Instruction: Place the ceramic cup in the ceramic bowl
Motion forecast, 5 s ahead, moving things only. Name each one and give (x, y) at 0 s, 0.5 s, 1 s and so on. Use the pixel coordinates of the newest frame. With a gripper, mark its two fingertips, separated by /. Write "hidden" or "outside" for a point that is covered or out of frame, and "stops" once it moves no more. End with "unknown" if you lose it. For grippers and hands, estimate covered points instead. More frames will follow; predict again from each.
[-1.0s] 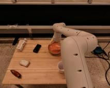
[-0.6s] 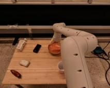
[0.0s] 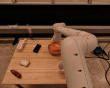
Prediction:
robot's right gripper: (50, 45)/(60, 46) (50, 45)/(60, 46) (50, 45)/(60, 46) (50, 45)/(60, 47) (54, 50)/(65, 51) (57, 56)/(69, 57) (58, 62)/(71, 63) (59, 63)/(71, 65) (60, 63)/(72, 65) (61, 64)/(73, 66) (63, 65)/(72, 67)

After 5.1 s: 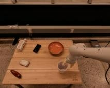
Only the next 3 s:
white cup: (63, 67) (61, 64) (58, 57) (56, 51) (53, 46) stops
robot's right gripper: (63, 65)/(71, 67) (64, 64)/(65, 64) (61, 59)/(62, 59) (59, 51)/(60, 51) (57, 45)/(58, 45) (54, 45)/(59, 46) (53, 44)/(61, 46)

